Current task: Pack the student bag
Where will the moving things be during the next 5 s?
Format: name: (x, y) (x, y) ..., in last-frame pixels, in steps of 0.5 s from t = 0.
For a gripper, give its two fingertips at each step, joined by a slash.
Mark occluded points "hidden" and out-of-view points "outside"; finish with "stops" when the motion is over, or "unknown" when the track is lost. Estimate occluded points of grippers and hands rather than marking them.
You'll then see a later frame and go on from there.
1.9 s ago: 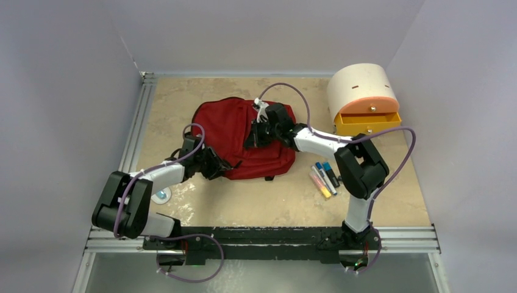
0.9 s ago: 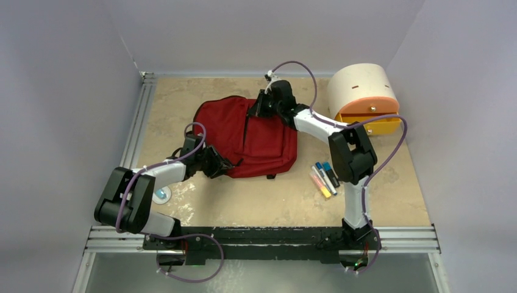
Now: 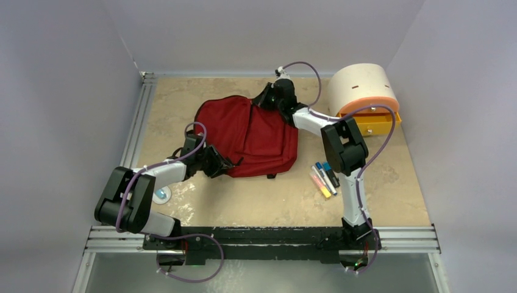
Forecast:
robot's left gripper: (226, 171)/(230, 167) (226, 170)/(230, 166) (225, 170)/(230, 166) (218, 150)/(229, 144) (231, 135)/(243, 132) (232, 132)/(242, 131) (235, 135)/(236, 135) (237, 147)/(238, 147) (236, 151)/(236, 151) (237, 155)/(238, 155) (239, 158)/(239, 158)
robot's right gripper: (255, 100)/(255, 100) (253, 99)/(253, 99) (259, 94)/(262, 95) (273, 95)/(284, 97) (280, 120)/(294, 122) (279, 140)/(292, 142) (289, 145)/(292, 145) (288, 134)/(288, 134) (275, 123)/(289, 121) (243, 151)/(259, 142) (245, 150)/(258, 143)

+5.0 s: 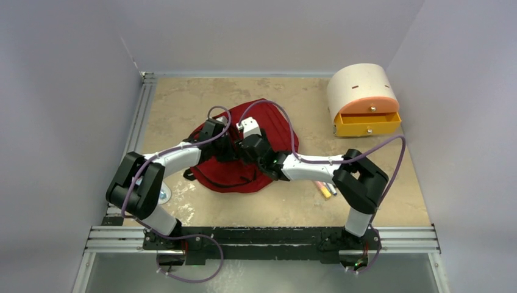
robot's left gripper: (239, 158)/(239, 158) (239, 160)/(240, 160) (241, 160)/(242, 160) (240, 158)/(246, 155) (232, 149)/(239, 146) (231, 156)/(237, 153) (233, 158)/(239, 156) stops
robot's right gripper: (244, 150)/(258, 143) (252, 146)/(257, 143) (254, 135)/(254, 135) (255, 135)/(255, 135) (252, 137)/(257, 135) (289, 138)/(300, 140) (307, 151)/(319, 156) (306, 160)/(319, 168) (309, 170)/(321, 179) (305, 175)/(318, 183) (308, 167)/(321, 176)

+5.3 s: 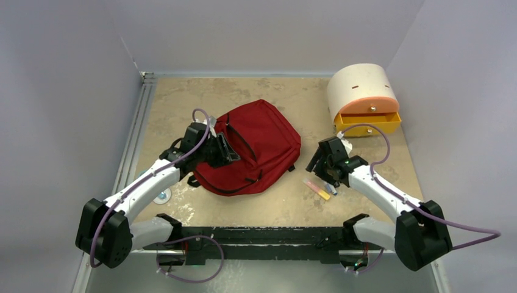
pink and yellow highlighter: (317, 189) (317, 189) (317, 189) (317, 189) (317, 189) (317, 189) (317, 189) (317, 189) (307, 189) (265, 170) (224, 155)
robot's left gripper: (233, 161)/(239, 158) (234, 161)/(240, 159) (234, 160)/(240, 158) (266, 161)/(275, 162) (309, 167)/(317, 179) (324, 179)/(318, 195) (321, 187)/(315, 198) (320, 191)/(317, 195) (310, 189)/(309, 194) (261, 155)/(264, 161) (223, 152)/(228, 153)
robot's right gripper: (308, 169)/(321, 177) (296, 143)/(311, 146) (290, 140)/(303, 137) (326, 111)/(344, 122) (376, 109)/(393, 111) (368, 113)/(388, 113) (359, 115)/(379, 115) (355, 116)/(375, 116) (345, 116)/(364, 117) (312, 111)/(331, 114) (252, 134)/(271, 127)

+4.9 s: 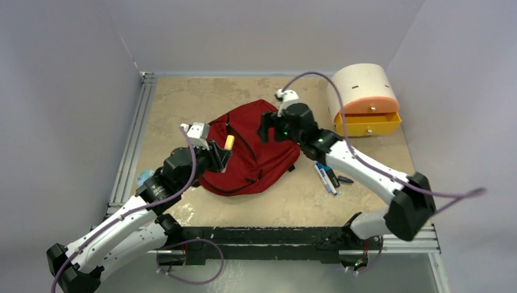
pink and yellow highlighter: (226, 154) (213, 159) (218, 163) (232, 155) (243, 144) (246, 137) (250, 136) (250, 138) stops
robot's left gripper: (226, 150)/(232, 151) (212, 156)/(217, 155) (217, 160)/(221, 158) (230, 151)/(234, 148) (244, 142)/(248, 140) (246, 134)/(249, 132) (251, 132)/(254, 129) (240, 138)/(251, 130) (220, 139)/(230, 134) (212, 154)/(223, 150) (214, 155)/(225, 151)
robot's right gripper: (258, 131)/(278, 125) (239, 145)/(257, 132) (250, 138)/(258, 132) (250, 132)/(250, 132) (249, 128)/(249, 128) (247, 129)/(247, 129) (246, 127)/(246, 127) (246, 126)/(246, 126) (246, 131)/(246, 131) (250, 136)/(258, 134) (304, 140)/(314, 147)

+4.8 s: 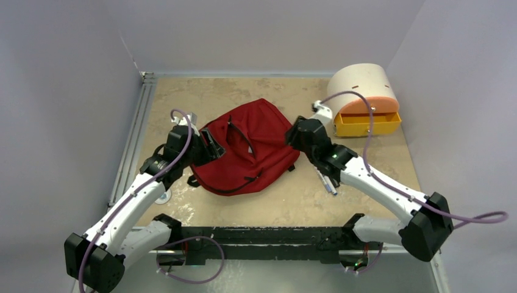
robot's left gripper: (213, 154)/(224, 150) (215, 156)/(226, 152) (218, 158)/(228, 154) (220, 160)/(230, 156) (221, 160)/(231, 156) (222, 163)/(232, 159) (223, 165)/(233, 161) (223, 167)/(232, 163) stops
robot's right gripper: (287, 133)/(295, 136) (318, 144)/(330, 162) (341, 153)/(347, 172) (339, 158)/(345, 176) (336, 167)/(342, 182) (341, 164)/(348, 180) (346, 173)/(353, 186) (343, 175)/(347, 183) (342, 178)/(346, 185) (342, 171)/(350, 182) (340, 179)/(349, 190)

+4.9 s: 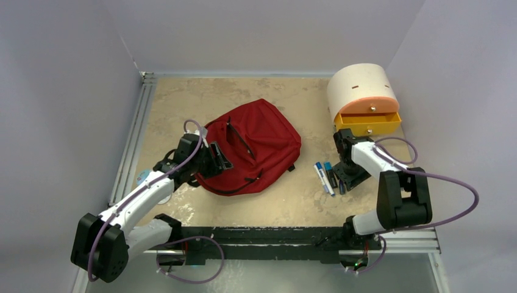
short dark blue marker: (342, 186) (339, 186) (333, 181) (323, 171) (313, 162) (292, 158) (286, 154) (285, 151) (281, 150) (253, 146) (215, 145)
robot's left gripper: (223, 170)/(232, 166) (222, 172)/(232, 167) (223, 171)/(232, 167) (225, 171)/(234, 167) (244, 155)/(251, 154) (266, 153)/(274, 154) (273, 155)/(281, 156) (279, 156)/(281, 156) (279, 156)/(282, 156) (249, 142)/(252, 142) (211, 153)/(215, 151)
robot's right gripper: (341, 179)/(350, 190) (340, 180)/(346, 187) (342, 182)/(342, 182) (343, 179)/(343, 179) (330, 162)/(330, 162) (296, 152)/(296, 152) (289, 150)/(289, 150) (288, 148)/(288, 148) (286, 142)/(291, 151) (288, 133)/(298, 139) (240, 132)/(253, 127)

